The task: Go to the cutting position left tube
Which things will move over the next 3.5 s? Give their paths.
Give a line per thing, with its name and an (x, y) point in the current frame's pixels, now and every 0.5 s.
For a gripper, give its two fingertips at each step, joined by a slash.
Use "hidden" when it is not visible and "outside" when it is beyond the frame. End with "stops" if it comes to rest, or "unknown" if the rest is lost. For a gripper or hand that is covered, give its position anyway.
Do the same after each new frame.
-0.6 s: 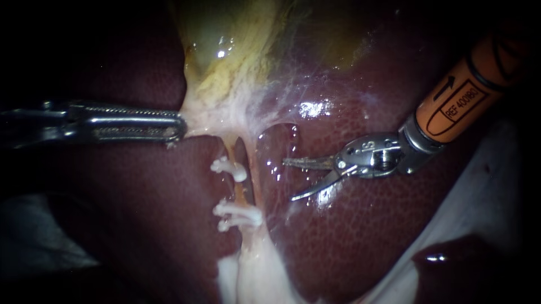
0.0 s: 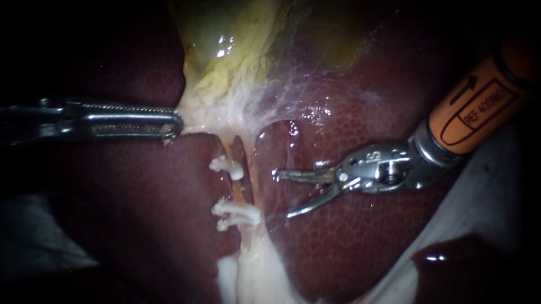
right gripper: (275, 174)/(287, 216) (259, 175)/(269, 215) (243, 176)/(251, 215) (227, 184)/(237, 220) (208, 190)/(218, 225) (188, 185)/(196, 220) (179, 180)/(186, 216) (176, 182)/(183, 219)

